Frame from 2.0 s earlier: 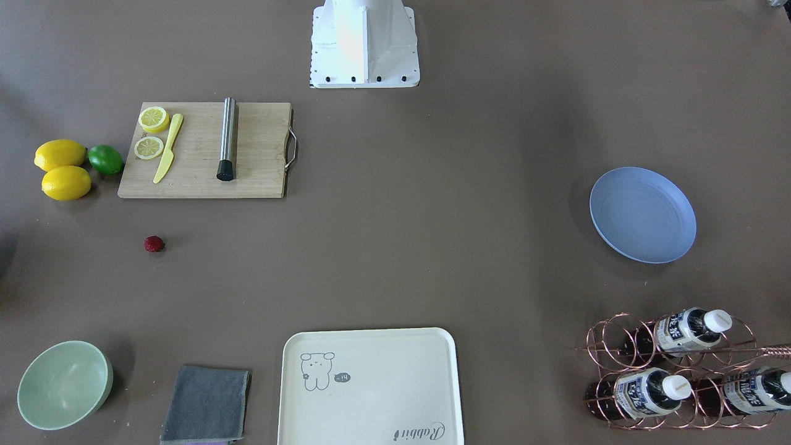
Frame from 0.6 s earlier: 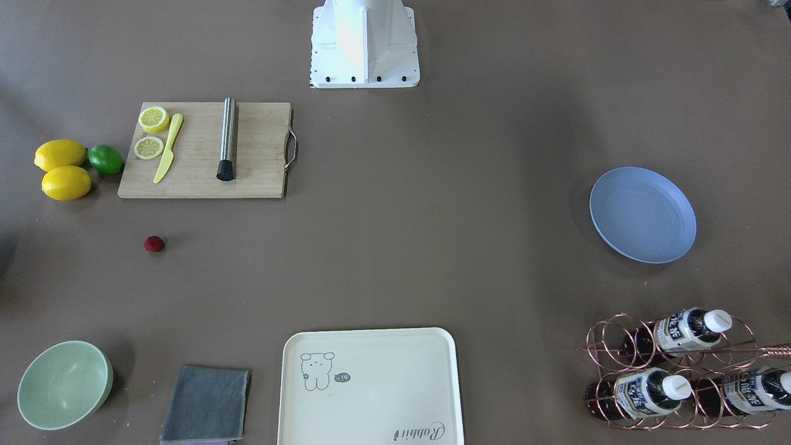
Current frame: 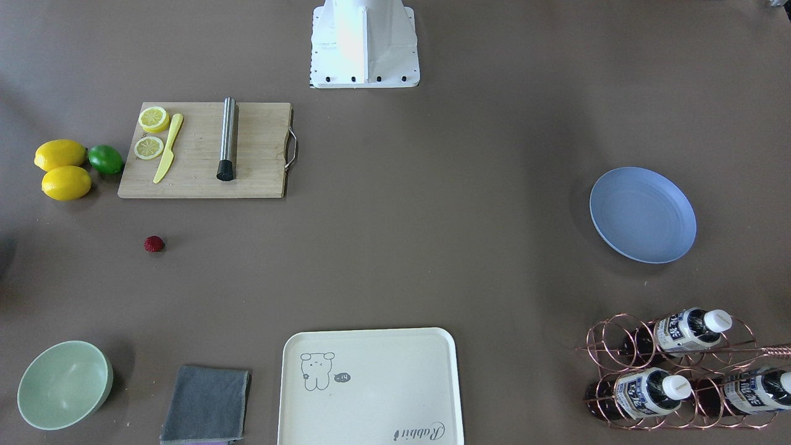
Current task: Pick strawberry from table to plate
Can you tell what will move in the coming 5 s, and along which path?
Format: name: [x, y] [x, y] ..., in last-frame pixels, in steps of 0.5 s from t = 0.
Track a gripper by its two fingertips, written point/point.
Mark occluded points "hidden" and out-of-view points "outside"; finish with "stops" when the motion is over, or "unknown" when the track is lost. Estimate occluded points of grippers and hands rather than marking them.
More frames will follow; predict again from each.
blue plate: [643, 215] [643, 215] [643, 215] [643, 215] [636, 218] [626, 223] [616, 228] [544, 229] [455, 229] [416, 229] [379, 229]
robot's left gripper: outside outside outside/[756, 199] [743, 234]/[702, 219] [717, 233]/[682, 220] [694, 228]/[686, 224] [676, 233]/[675, 232] [607, 239]/[606, 239] [514, 230]/[513, 230] [451, 220]/[449, 220] [439, 228]/[437, 228]

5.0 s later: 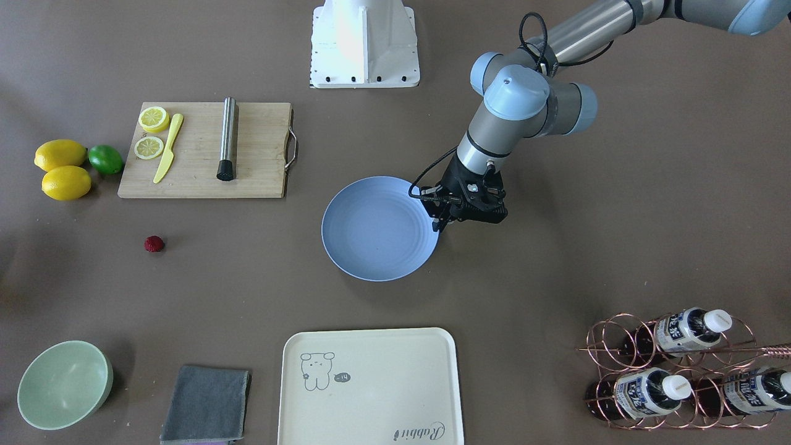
red strawberry: [153, 244] [153, 244] [153, 244] [153, 244] [153, 244] [153, 244] [153, 244] [153, 244] [174, 242] [206, 241] [250, 236]
robot's left gripper: [439, 228]/[438, 228] [439, 227]/[429, 225] [479, 228]/[439, 221] [614, 231]/[568, 219] [783, 217]/[731, 200] outside/[763, 191] outside/[764, 190] outside/[763, 188] outside/[763, 188] outside/[761, 188] outside/[752, 186]
robot's right gripper: outside outside [33, 236]/outside [87, 247]/[32, 251] [124, 249]/[71, 254] [162, 250]/[116, 252] [177, 256]/[137, 258] [171, 249]/[138, 250] [169, 247]/[149, 248] [196, 254]/[180, 255] [274, 232]/[259, 230]

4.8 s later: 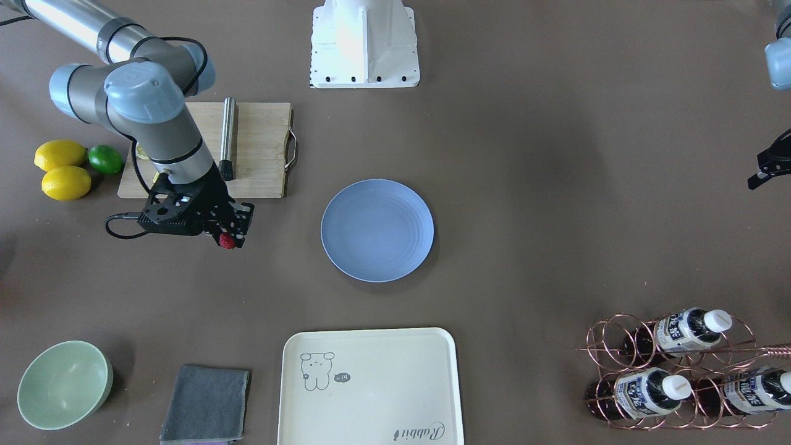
red strawberry: [227, 240] [291, 229] [355, 219] [373, 218] [373, 220] [376, 223] hidden [377, 225] stops
robot's left gripper: outside/[753, 186] outside/[751, 183] outside/[751, 178] outside/[751, 178] outside/[752, 178] outside/[753, 179] outside/[758, 178] outside outside outside outside
robot's right gripper: [240, 245]/[224, 244] [328, 217]/[313, 213] [375, 225]/[362, 219] [382, 226]/[369, 220] [382, 227]/[368, 222] [389, 230]/[358, 219] [383, 235]/[341, 224] [299, 249]/[253, 241] [128, 253]/[72, 252] outside outside

